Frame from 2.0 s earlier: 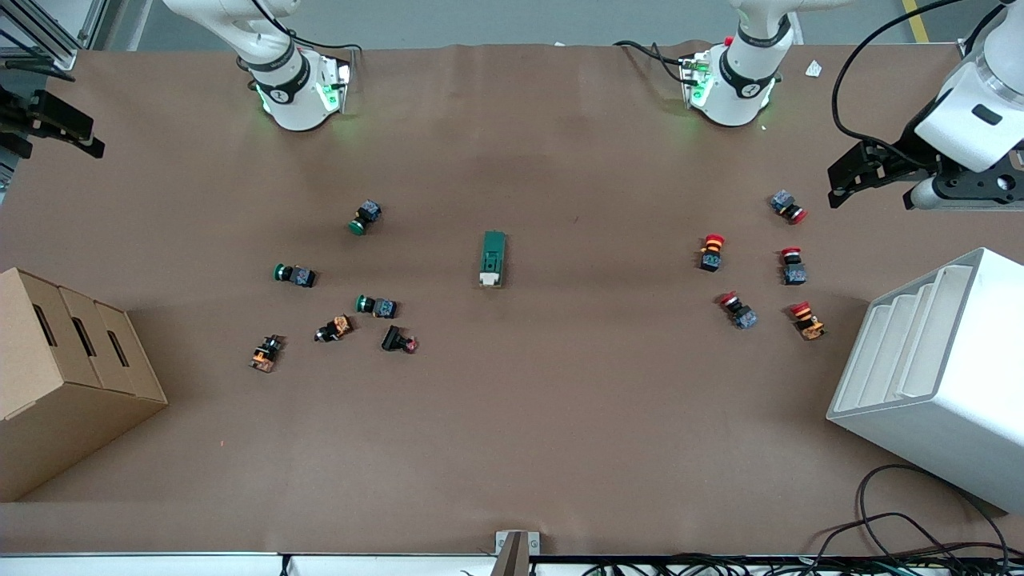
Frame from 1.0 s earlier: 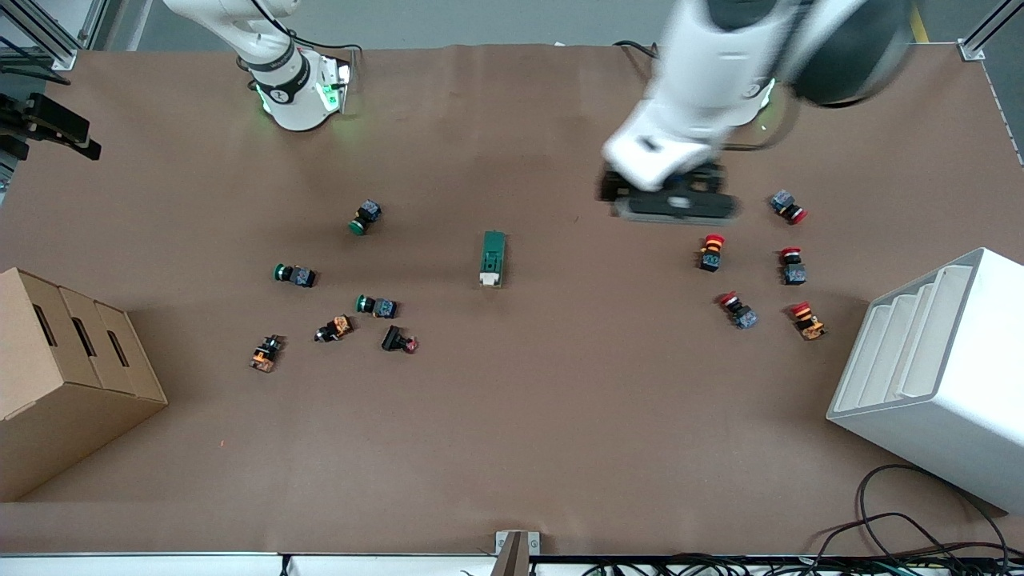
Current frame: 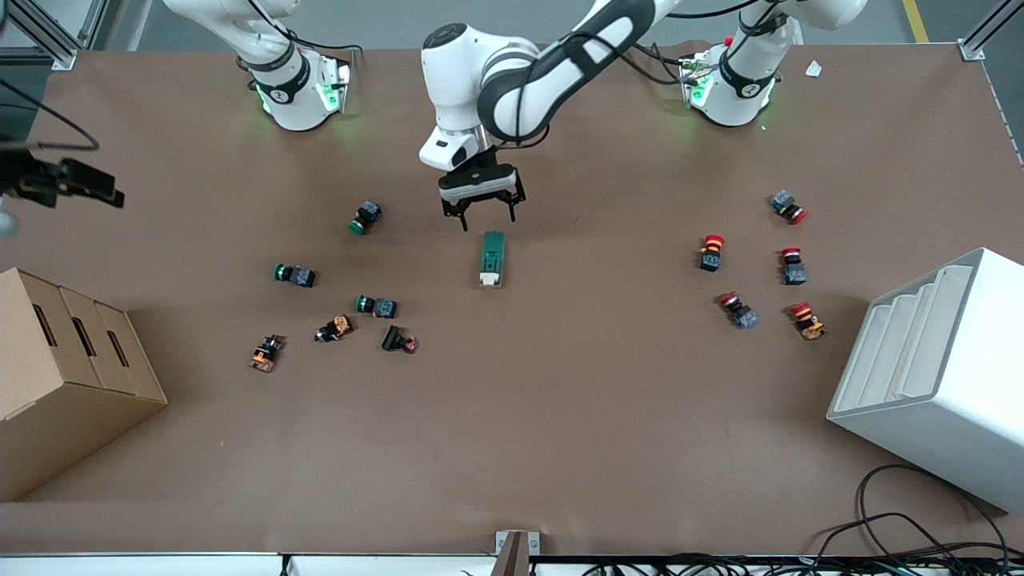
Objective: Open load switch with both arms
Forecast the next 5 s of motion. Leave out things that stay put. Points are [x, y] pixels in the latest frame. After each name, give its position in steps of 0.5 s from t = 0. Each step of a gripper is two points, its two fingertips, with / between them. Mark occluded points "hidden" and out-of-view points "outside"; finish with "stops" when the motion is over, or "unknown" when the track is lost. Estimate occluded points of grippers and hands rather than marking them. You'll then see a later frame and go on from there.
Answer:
robot's left gripper: [467, 229]/[511, 220] [472, 240]/[513, 234] [476, 238]/[514, 236] [477, 247]/[516, 247] stops
robot's right gripper: [59, 202]/[121, 203] [123, 225]/[178, 239] [238, 241]/[283, 270] [363, 259]/[396, 295] [409, 269]/[433, 307] [446, 268]/[465, 307] [466, 262]/[480, 301] [478, 241]/[494, 279] [472, 231]/[487, 270] [469, 213]/[485, 251] [470, 210]/[486, 248]

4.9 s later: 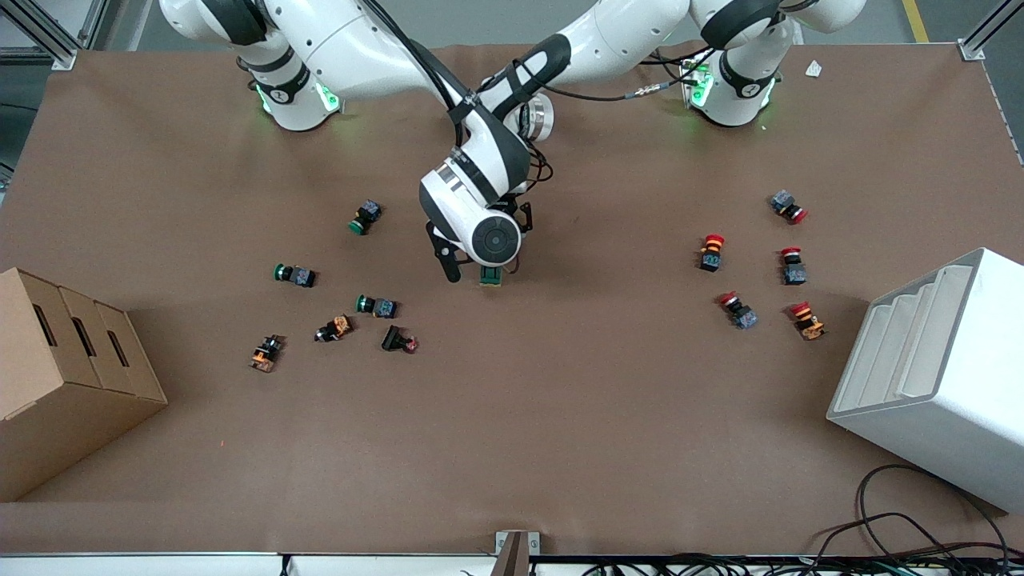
robot's left gripper: [478, 249]/[517, 249] [478, 249]/[517, 249] [478, 249]/[517, 249] [478, 249]/[516, 250] [474, 244]/[513, 242] [470, 247]/[512, 241] [508, 273]/[559, 266] [592, 316]/[649, 306] [722, 286]/[788, 278] [790, 231]/[858, 230] [839, 196]/[906, 200]
robot's right gripper: [469, 210]/[485, 248] [471, 210]/[488, 247] [457, 221]/[484, 253] [399, 264]/[438, 288] [294, 308]/[341, 323] [206, 313]/[255, 321] [160, 293]/[212, 296] [110, 280]/[167, 283] [114, 279]/[171, 281] [120, 259]/[179, 259] [114, 231]/[176, 229]

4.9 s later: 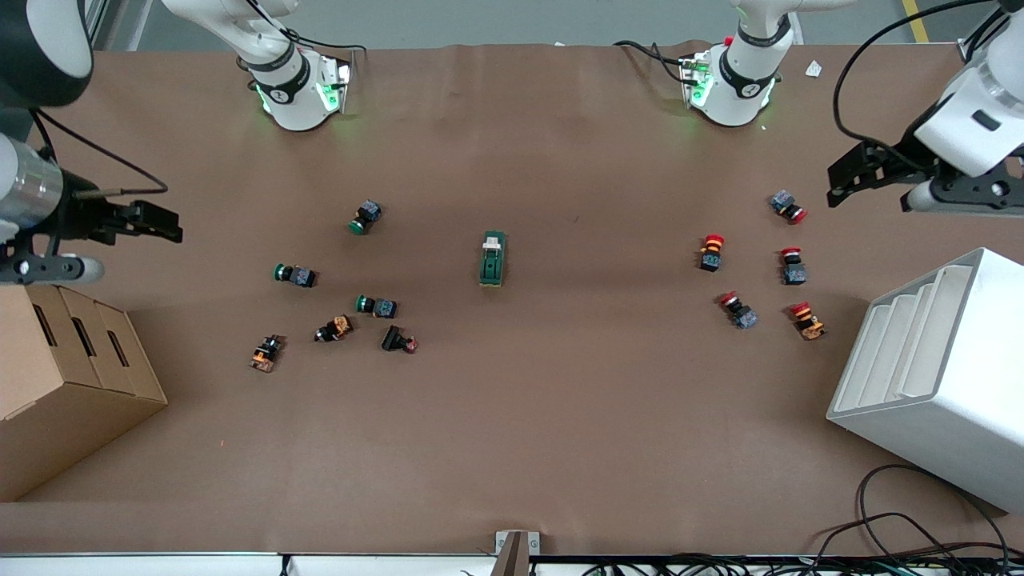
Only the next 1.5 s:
robot's right gripper: [116, 238]/[178, 236] [97, 191]/[162, 189] [76, 164]/[144, 163] [66, 166]/[131, 166]

